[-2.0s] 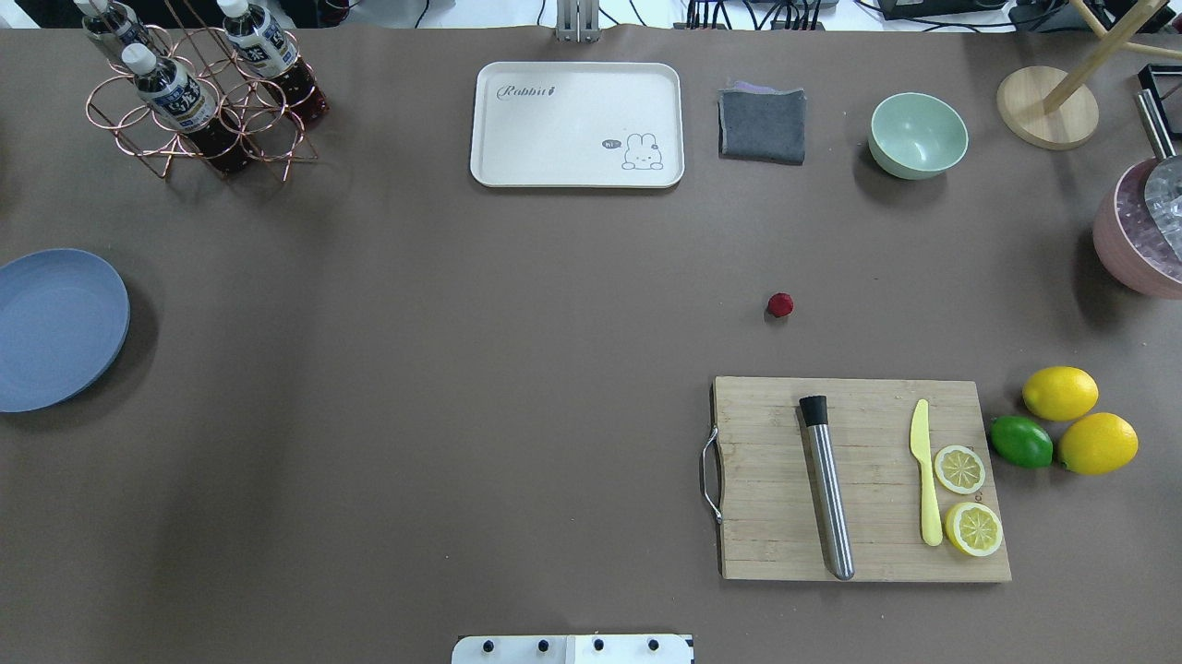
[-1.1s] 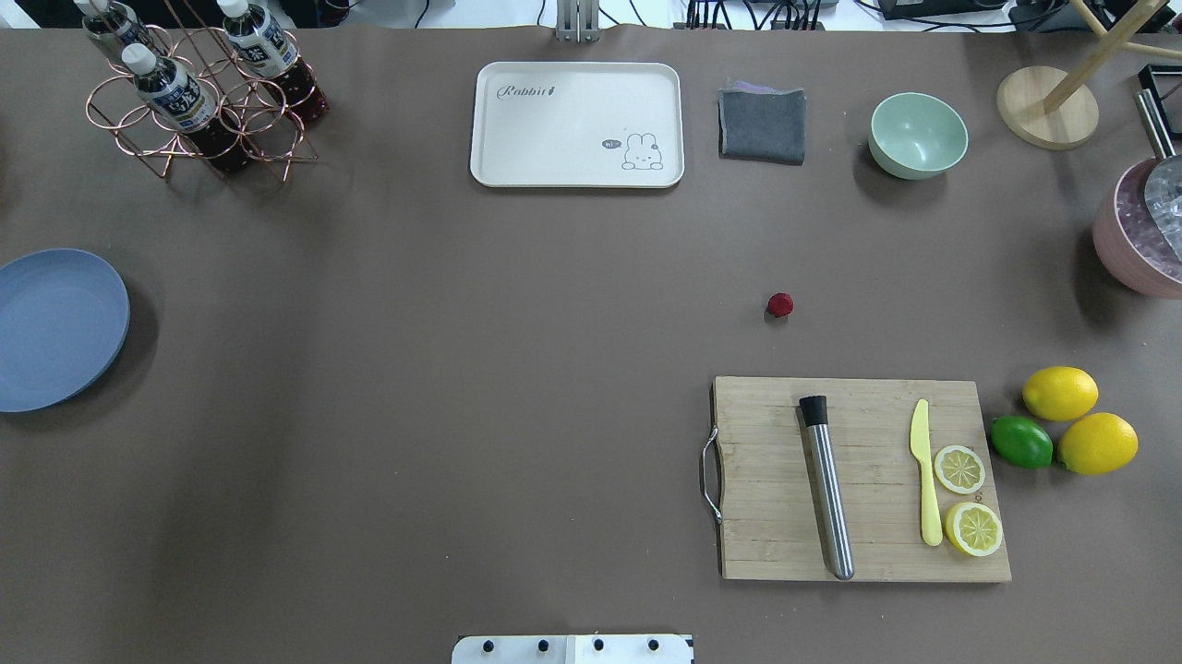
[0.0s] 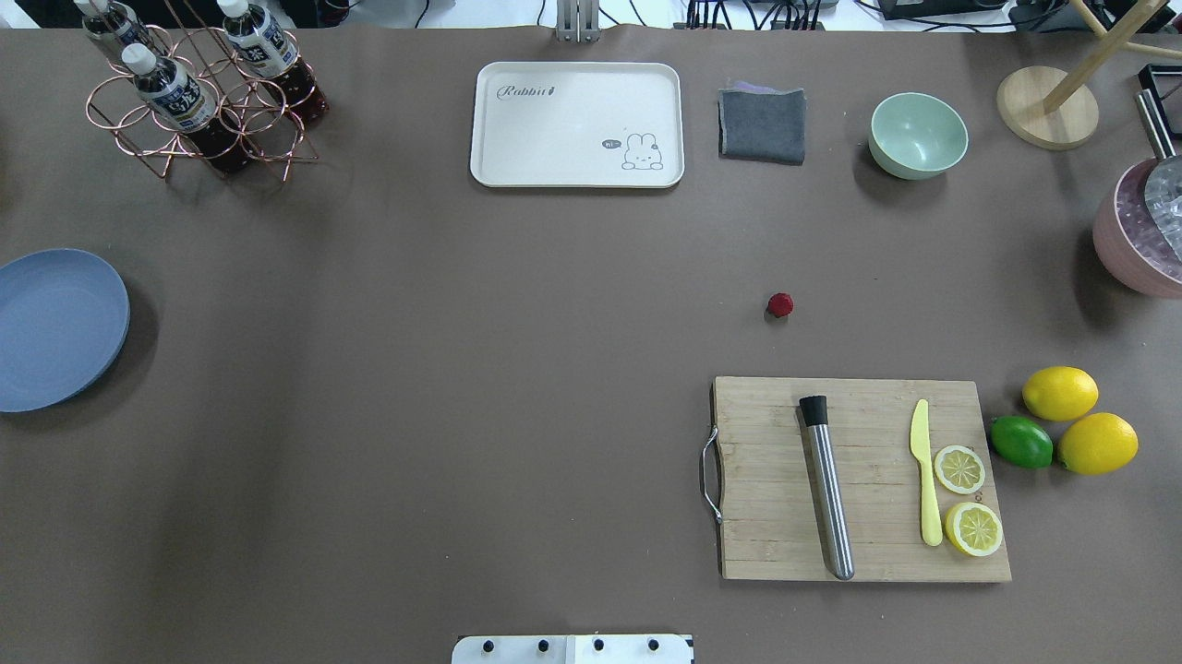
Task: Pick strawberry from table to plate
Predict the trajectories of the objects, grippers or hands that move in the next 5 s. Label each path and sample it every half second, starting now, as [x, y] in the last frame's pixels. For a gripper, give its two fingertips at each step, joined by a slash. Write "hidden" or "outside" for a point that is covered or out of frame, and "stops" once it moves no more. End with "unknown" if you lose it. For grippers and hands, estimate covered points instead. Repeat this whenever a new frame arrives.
robot's right gripper: outside outside outside outside outside [1129, 196]/outside [998, 211]/[1069, 220] [927, 224]/[997, 235] [901, 223]/[971, 237] [893, 221]/[964, 236] [890, 219]/[961, 234]

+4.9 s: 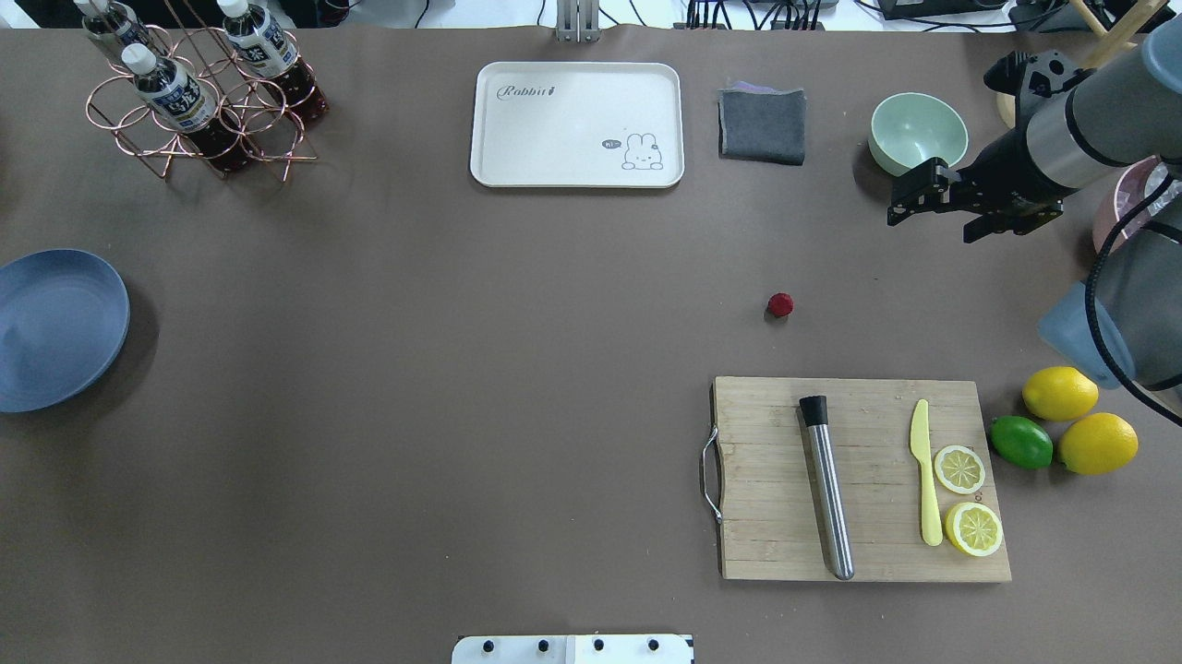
blue plate: [39, 330] [42, 333] [132, 309] [234, 280] [359, 289] [525, 368] [584, 396] stops
red strawberry: [779, 304] [779, 304] [779, 304] [779, 304] [779, 304] [779, 304] [779, 304] [779, 304] [779, 304] [779, 302] [761, 273]
robot's left gripper: outside outside [11, 308]/[13, 308] [87, 240]/[90, 239] [280, 297]/[282, 296] [450, 378]/[452, 377] [501, 416]/[504, 415] [480, 386]/[499, 381] [442, 363]/[502, 342] [421, 335]/[483, 317] [377, 288]/[440, 283]
robot's right gripper: [891, 220]/[962, 235] [888, 217]/[959, 232] [889, 217]/[960, 232] [888, 219]/[959, 234] [846, 225]/[916, 239] [787, 249]/[855, 262] [771, 262]/[838, 274] [758, 279]/[824, 291] [757, 299]/[821, 309] [767, 306]/[795, 310] [751, 269]/[775, 274]

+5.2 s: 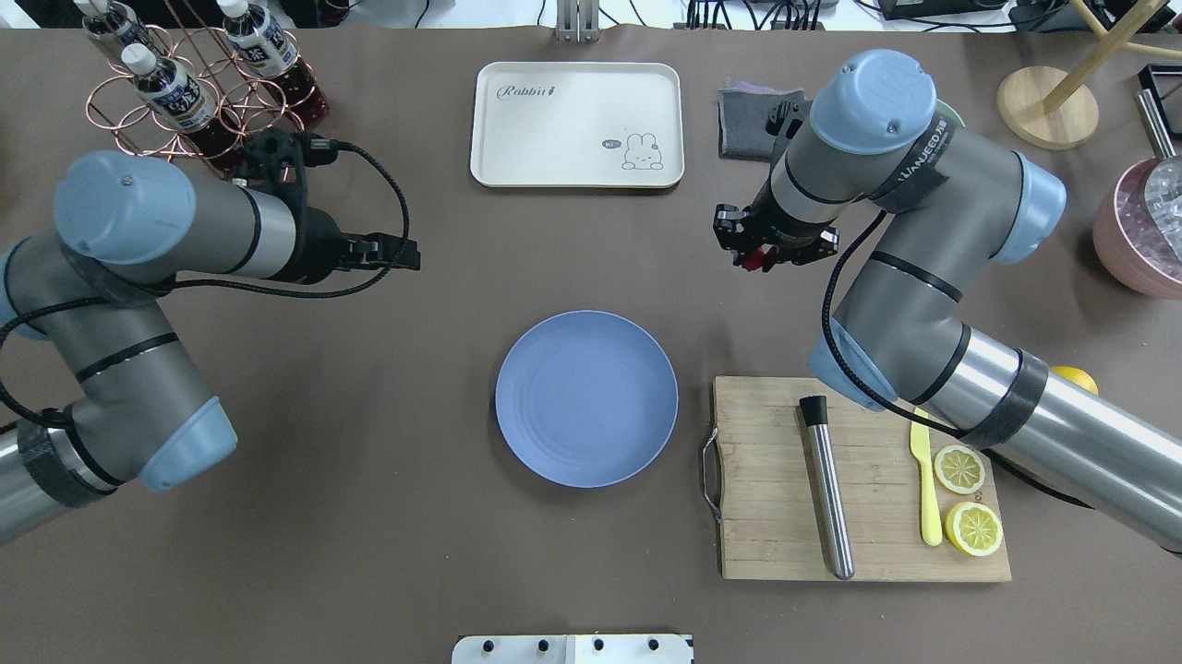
red strawberry: [752, 258] hidden hidden hidden hidden [585, 406] stops
robot's left gripper: [350, 261]/[414, 260] [246, 201]/[310, 200] [105, 206]/[163, 215] [59, 222]/[117, 231] [54, 223]/[112, 231] [30, 215]/[89, 225] outside outside outside stops
robot's right gripper: [737, 261]/[761, 266] [646, 318]/[671, 324] [588, 415]/[613, 419] [579, 412]/[604, 414] [562, 406]/[602, 410] [575, 353]/[650, 365] [849, 255]/[934, 252] [1180, 232]/outside outside outside outside

